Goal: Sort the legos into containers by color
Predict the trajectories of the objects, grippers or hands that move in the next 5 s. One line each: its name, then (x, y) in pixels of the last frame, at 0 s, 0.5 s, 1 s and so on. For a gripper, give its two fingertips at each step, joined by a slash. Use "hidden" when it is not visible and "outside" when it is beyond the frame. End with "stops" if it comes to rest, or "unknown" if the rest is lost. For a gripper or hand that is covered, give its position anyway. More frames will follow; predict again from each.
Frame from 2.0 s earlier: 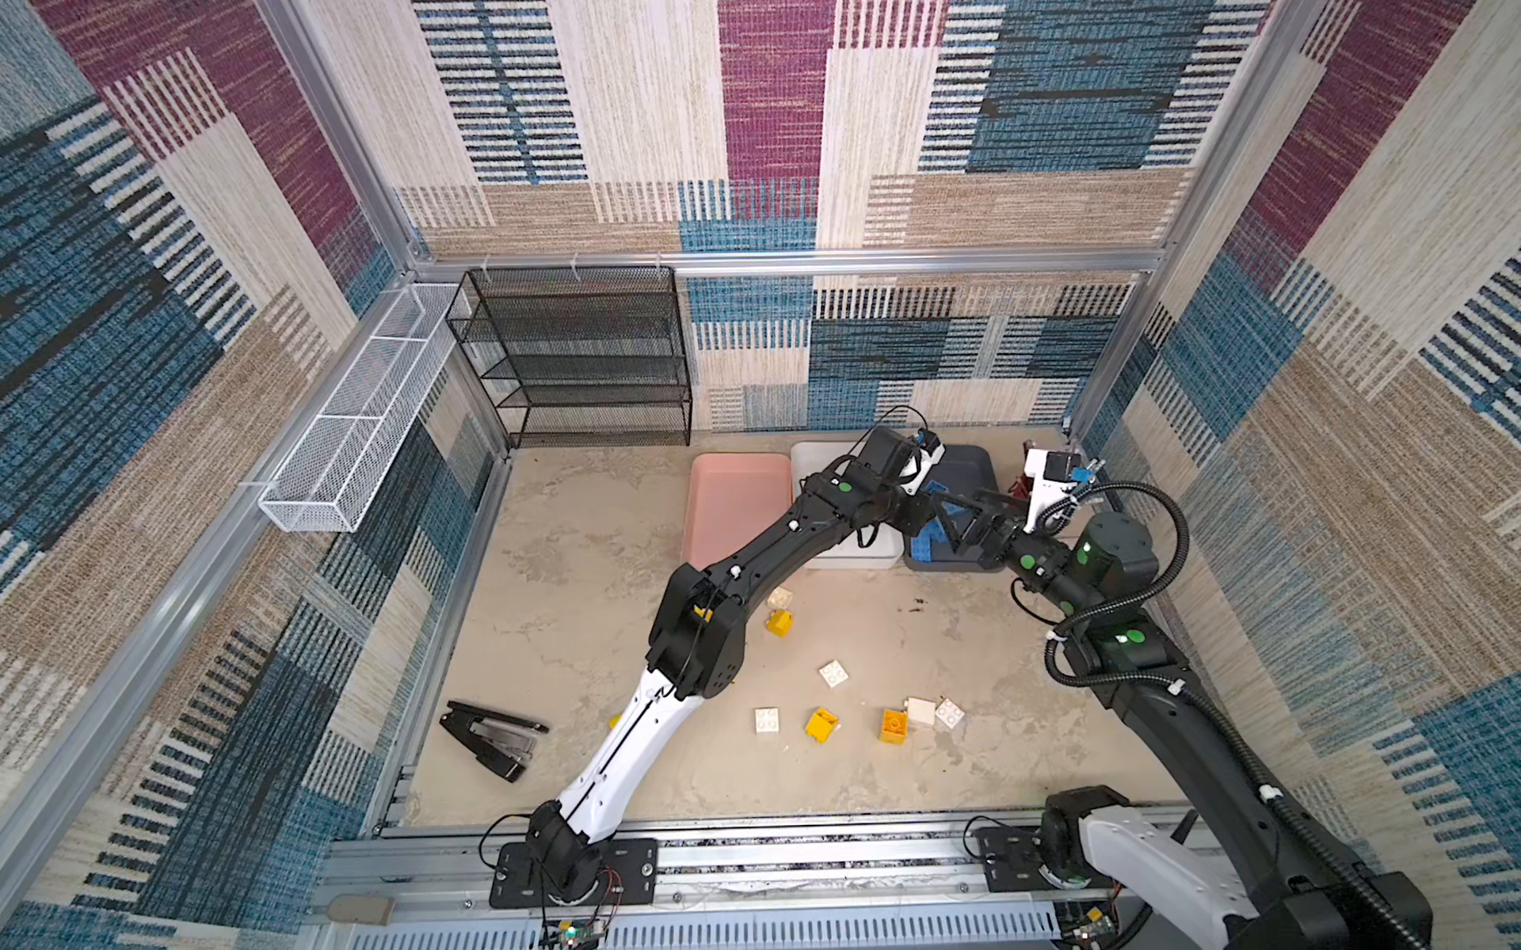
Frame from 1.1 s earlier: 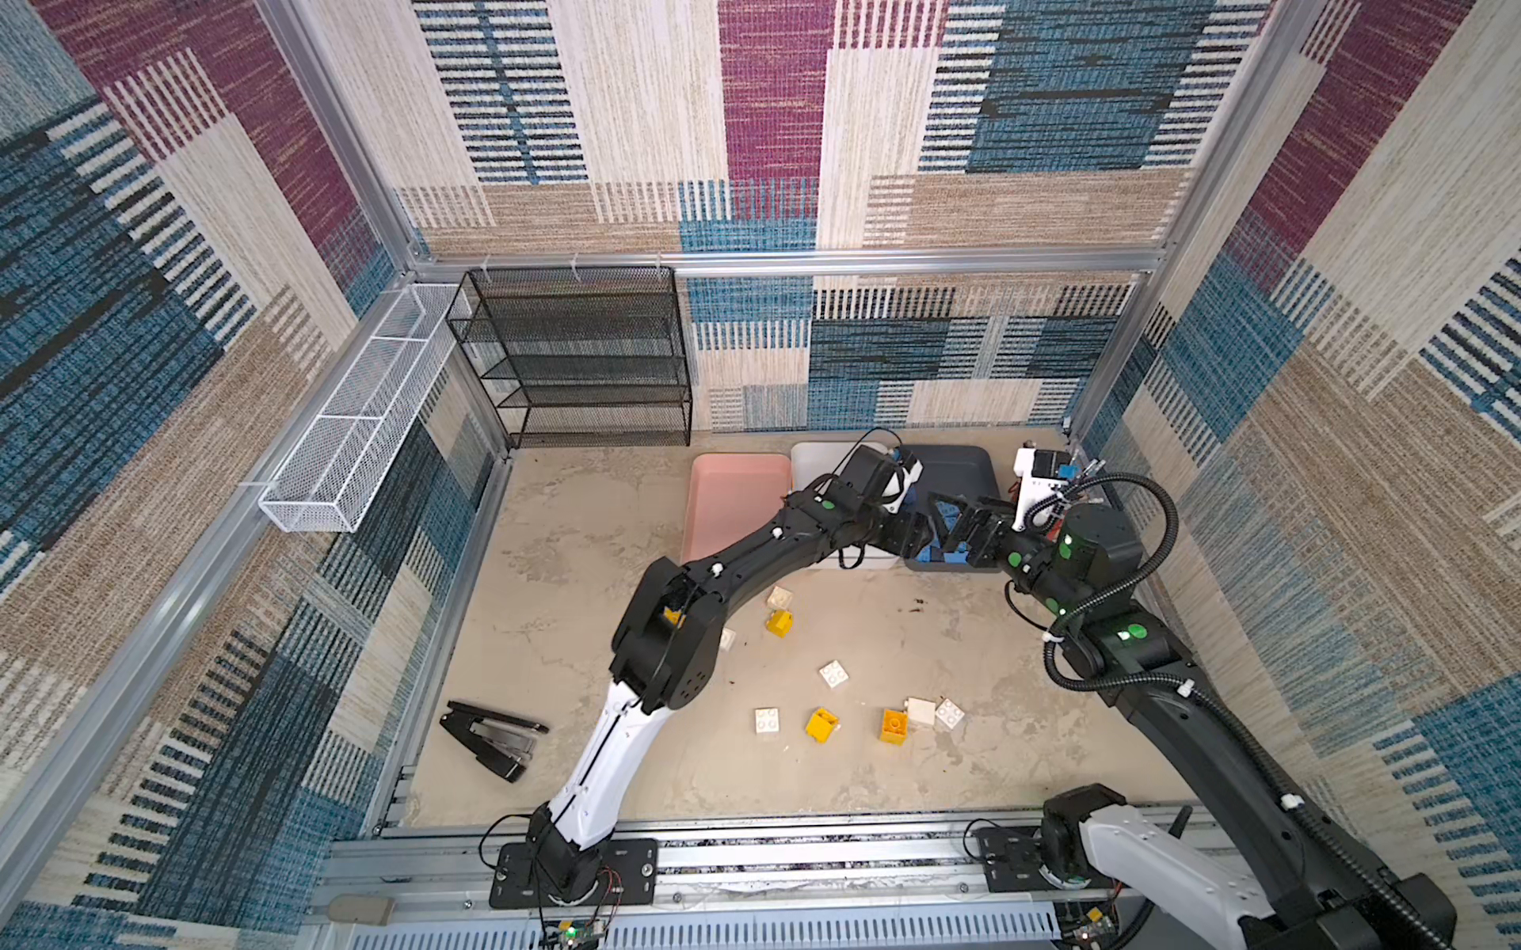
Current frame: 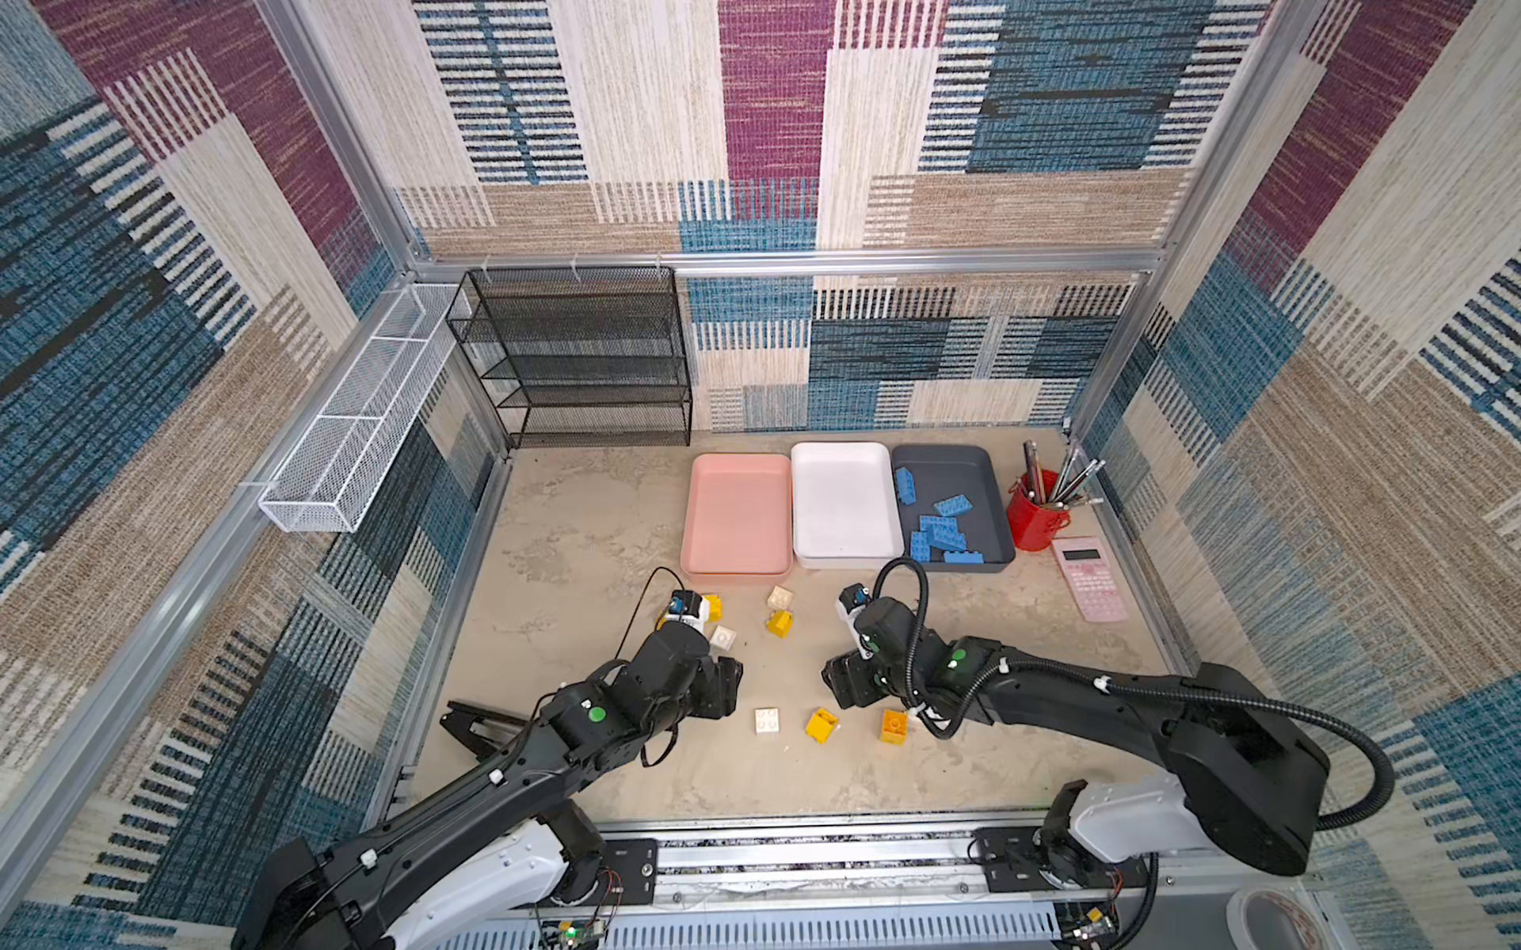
left gripper: (718, 667)/(741, 672) (711, 672)/(734, 677) (705, 676)/(727, 681) (702, 680)/(723, 685) (704, 684)/(727, 688) (711, 689)/(734, 695) (734, 705)/(754, 714) (750, 714)/(770, 722) (763, 715)/(784, 722) (775, 692)/(795, 700) (787, 670)/(806, 677)
right gripper: (829, 686)/(834, 663) (823, 671)/(827, 649) (817, 656)/(820, 636) (814, 620)/(816, 601) (820, 571)/(821, 552) (829, 537)/(828, 516) (851, 565)/(843, 531) (876, 596)/(864, 558) (896, 623)/(881, 583) stops

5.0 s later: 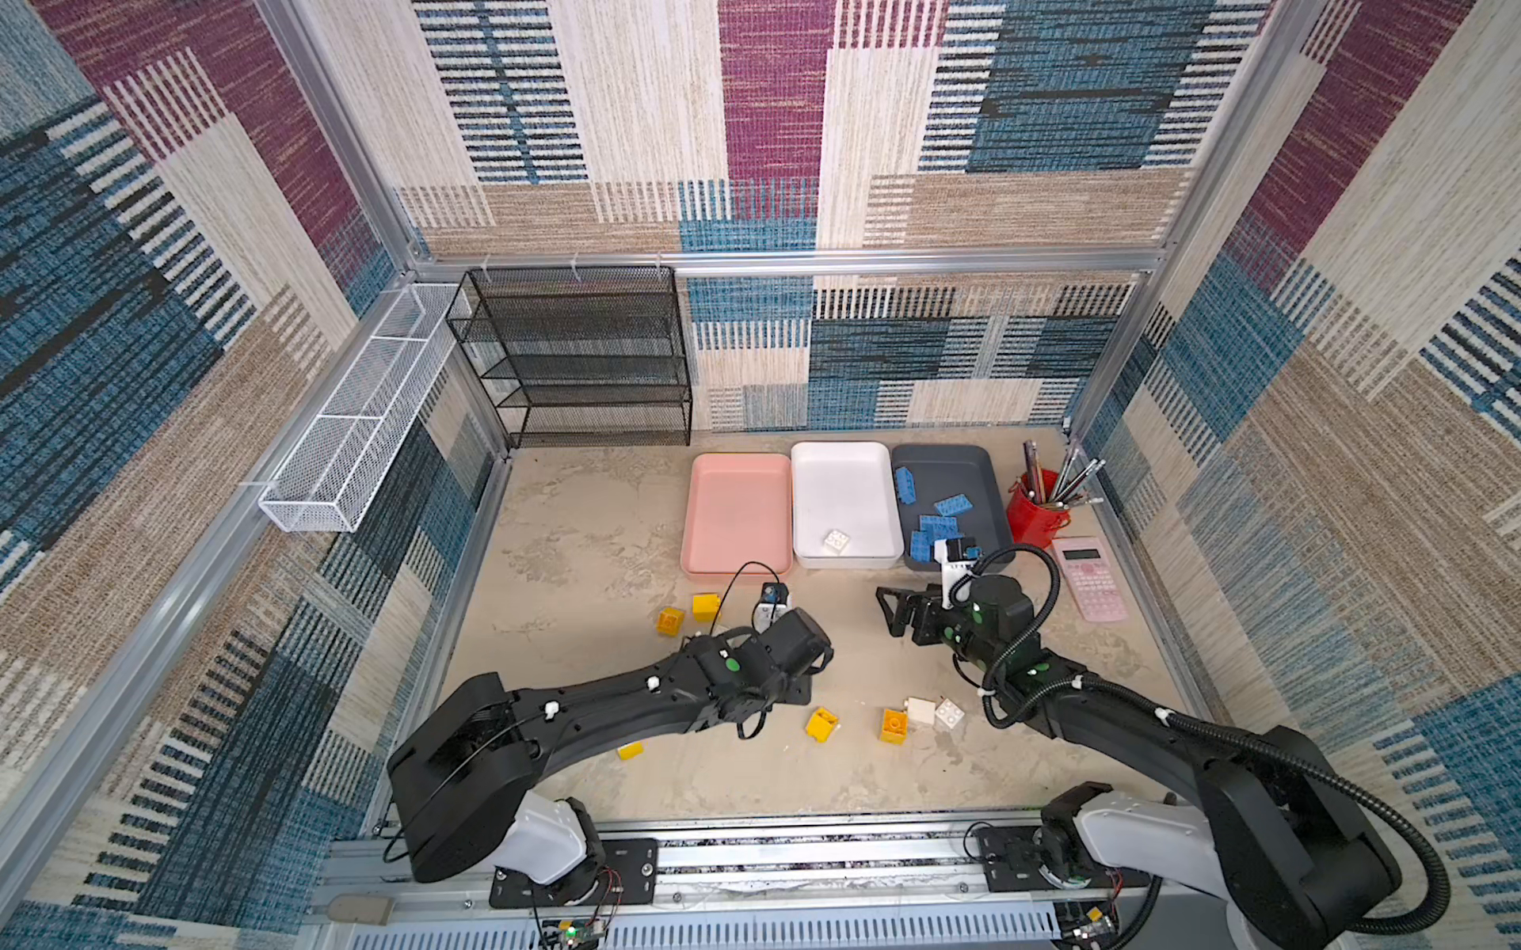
large yellow lego brick: (894, 724) (894, 724) (894, 724) (894, 724) (894, 724) (894, 724) (894, 724) (879, 728) (860, 739) stops
left gripper: (787, 670)/(806, 677) (813, 579)/(832, 586) (827, 521)/(847, 528) (821, 510)/(842, 517) (803, 537)/(825, 544) (768, 620)/(789, 627) (741, 665)/(763, 672) (734, 673)/(757, 678) stops
right gripper: (894, 632)/(877, 591) (895, 633)/(877, 591) (896, 632)/(877, 589) (894, 627)/(875, 585) (896, 645)/(879, 605) (901, 696)/(891, 663) (920, 722)/(915, 691) (902, 728)/(902, 697) (896, 724)/(896, 699) (894, 722)/(896, 700) (890, 708)/(892, 686)

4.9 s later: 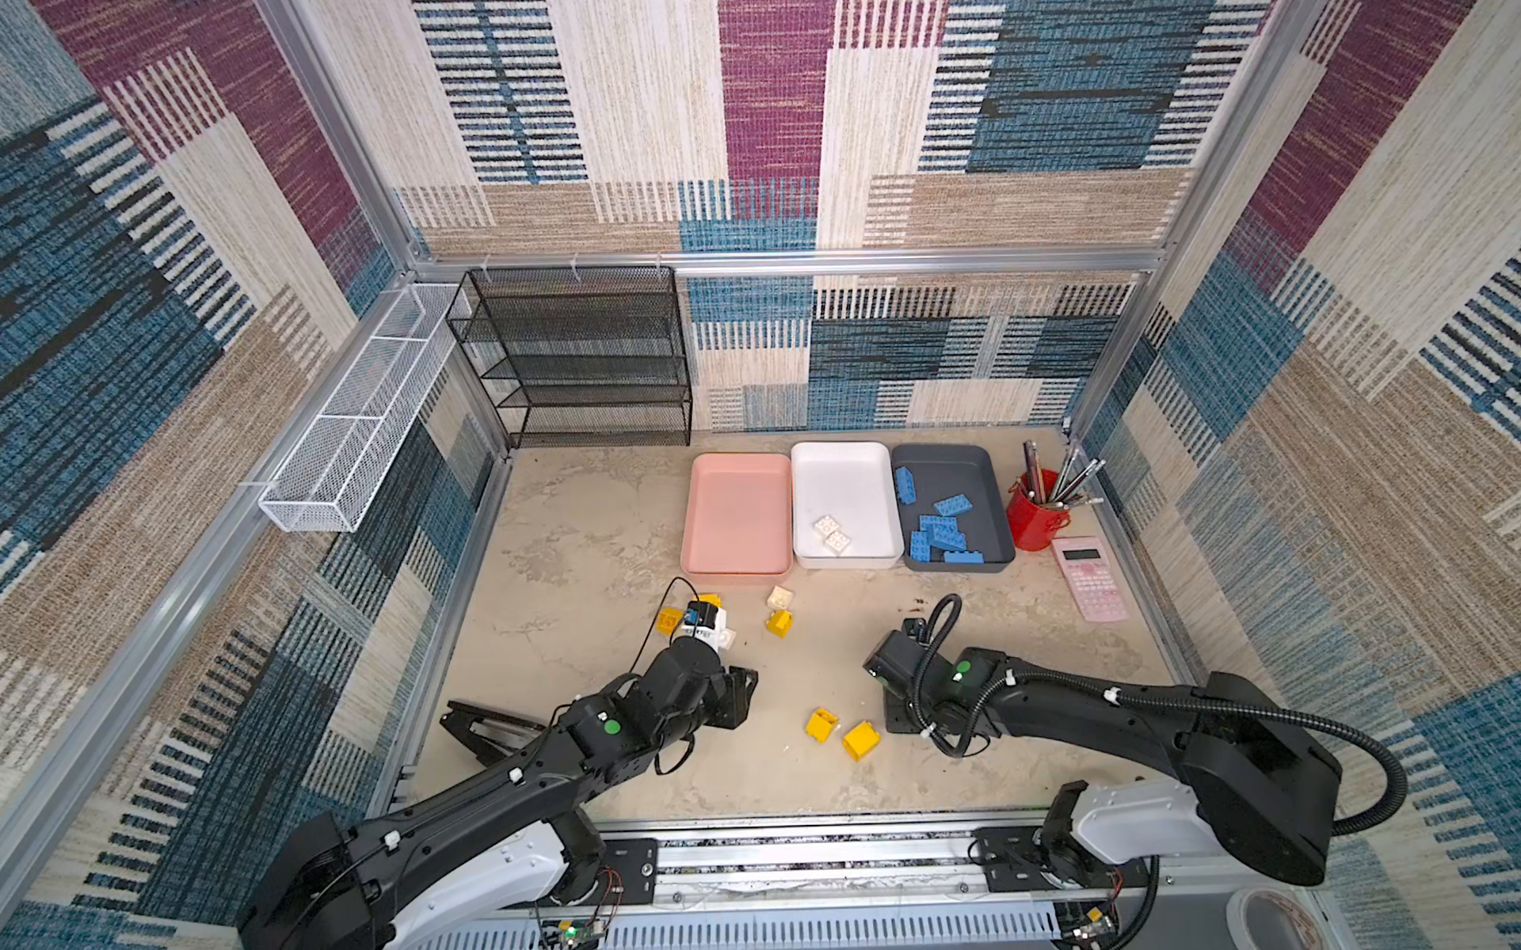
left gripper: (732, 672)/(756, 677) (728, 672)/(752, 677) (725, 670)/(746, 675) (725, 662)/(746, 667) (725, 650)/(747, 654) (723, 638)/(748, 643) (718, 634)/(744, 639) (721, 630)/(740, 635) (739, 611)/(758, 616) (763, 582)/(785, 587) (792, 546)/(818, 551)
right gripper: (894, 720)/(896, 698) (876, 660)/(878, 639) (860, 567)/(862, 548) (846, 516)/(849, 497) (852, 526)/(848, 501) (865, 560)/(853, 528) (882, 617)/(863, 579) stops

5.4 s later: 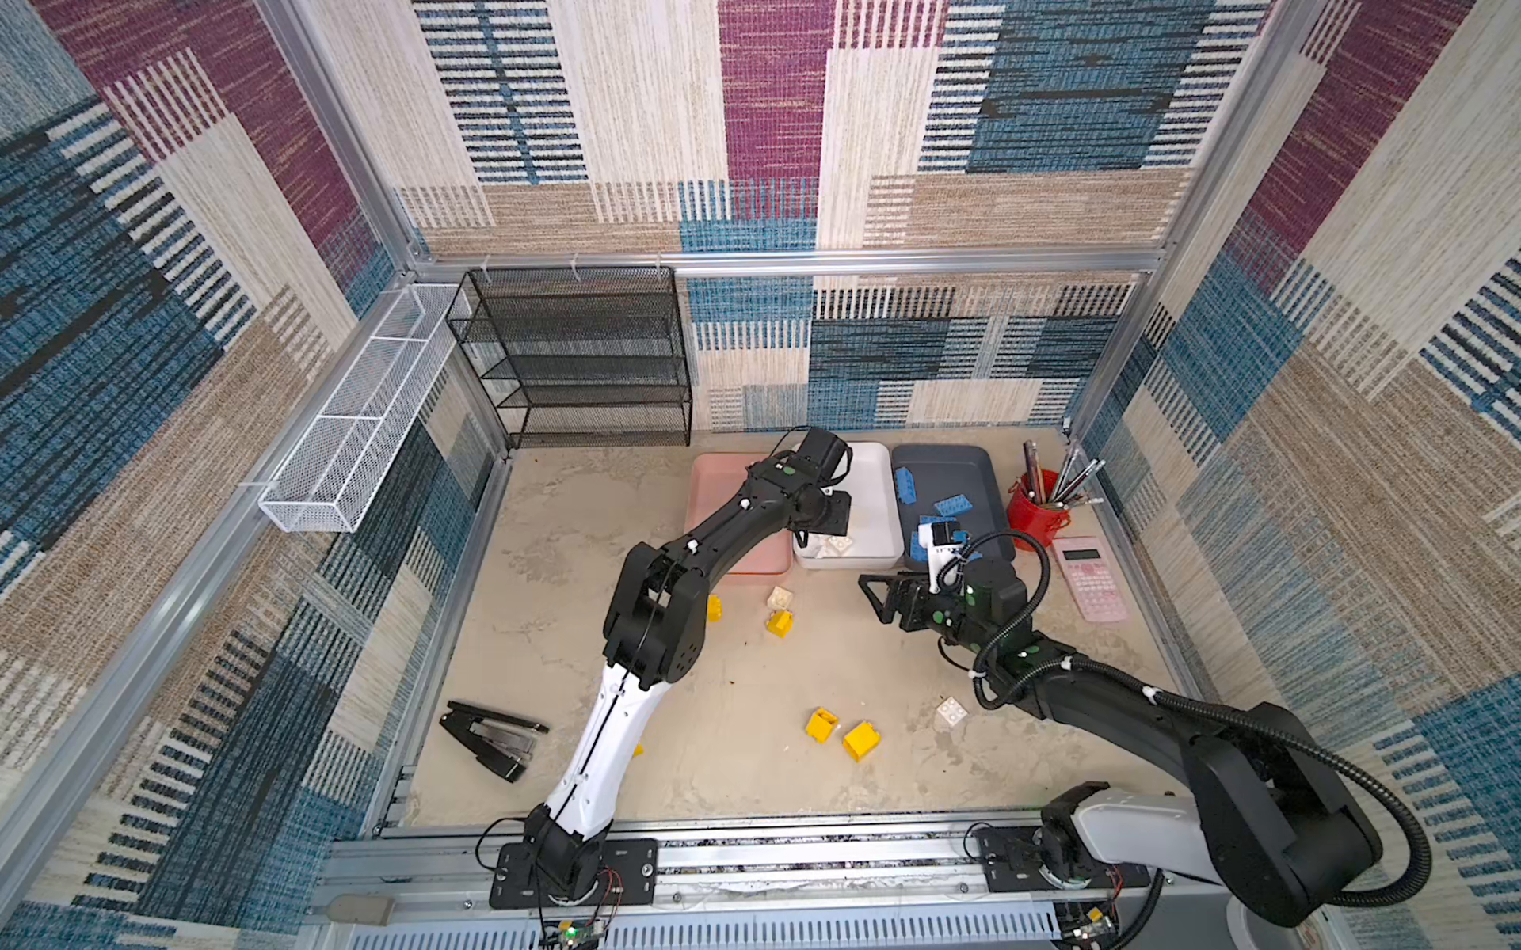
left gripper: (815, 518)/(844, 522) (813, 508)/(837, 513) (784, 577)/(808, 584) (759, 619)/(783, 626) (745, 644)/(769, 651) (748, 644)/(772, 651) (749, 645)/(772, 652) (749, 647)/(772, 655) (746, 641)/(770, 648) (731, 645)/(755, 651) (718, 650)/(741, 655)
right gripper: (879, 620)/(858, 579) (889, 610)/(867, 570) (917, 660)/(903, 627) (925, 700)/(922, 670) (923, 720)/(929, 692) (909, 708)/(916, 684) (907, 707)/(914, 685) (912, 711)/(918, 691) (908, 700)/(913, 681) (896, 623)/(901, 604) (867, 534)/(872, 515)

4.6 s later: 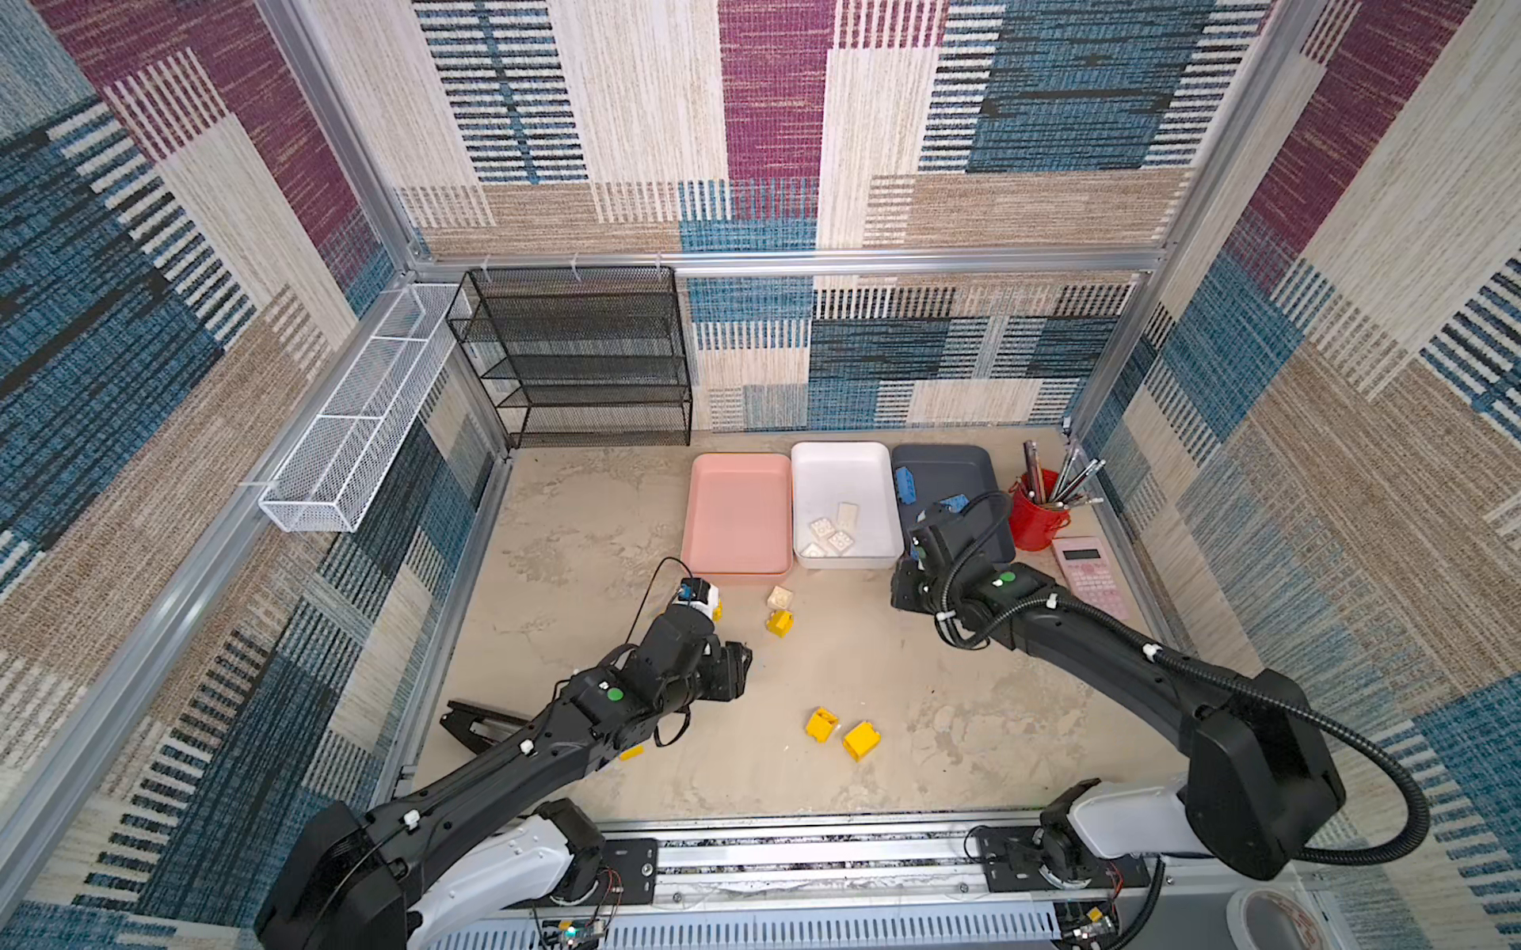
left gripper: (727, 648)/(751, 653) (715, 651)/(739, 655) (715, 653)/(737, 658) (718, 646)/(741, 651) (737, 628)/(761, 633) (764, 606)/(791, 611) (773, 596)/(798, 601) (780, 586)/(799, 590) (791, 560)/(810, 564) (804, 529)/(825, 533) (803, 512)/(827, 516)
right gripper: (894, 601)/(898, 582) (860, 518)/(865, 499) (846, 513)/(846, 492) (847, 512)/(844, 484) (871, 541)/(860, 508) (898, 598)/(879, 559) (905, 617)/(886, 575) (906, 616)/(886, 573) (907, 618)/(886, 574) (906, 622)/(885, 577) (892, 629)/(869, 585)

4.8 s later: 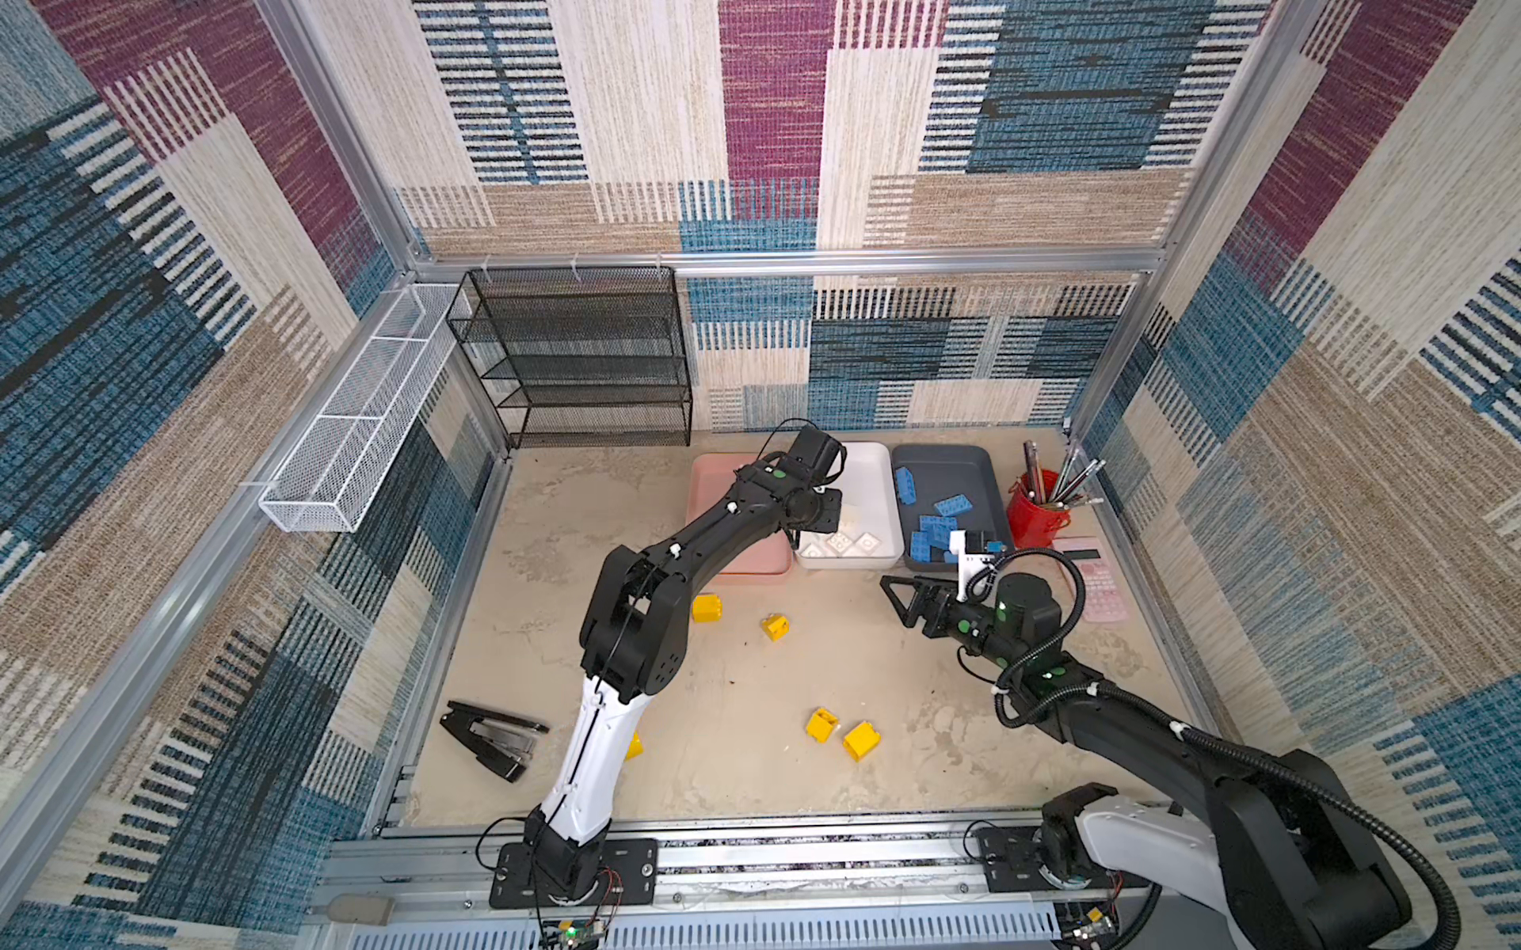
small yellow lego brick: (775, 627) (775, 627) (775, 627) (775, 627) (775, 627) hidden (777, 625) (768, 598) hidden hidden (744, 539)
left gripper: (813, 506)/(837, 511) (787, 520)/(812, 525) (762, 535)/(787, 539) (728, 565)/(754, 570) (670, 648)/(696, 653) (658, 667)/(682, 672) (656, 670)/(680, 674) (656, 674)/(680, 679) (657, 677)/(681, 682) (662, 676)/(686, 681) (667, 659)/(692, 664)
right gripper: (903, 625)/(882, 579) (875, 636)/(850, 593) (847, 647)/(819, 607) (818, 655)/(789, 618) (785, 650)/(765, 620) (774, 646)/(762, 623) (775, 641)/(770, 620) (770, 613)/(763, 594) (755, 567)/(750, 548) (748, 541)/(739, 517) (782, 575)/(762, 541)

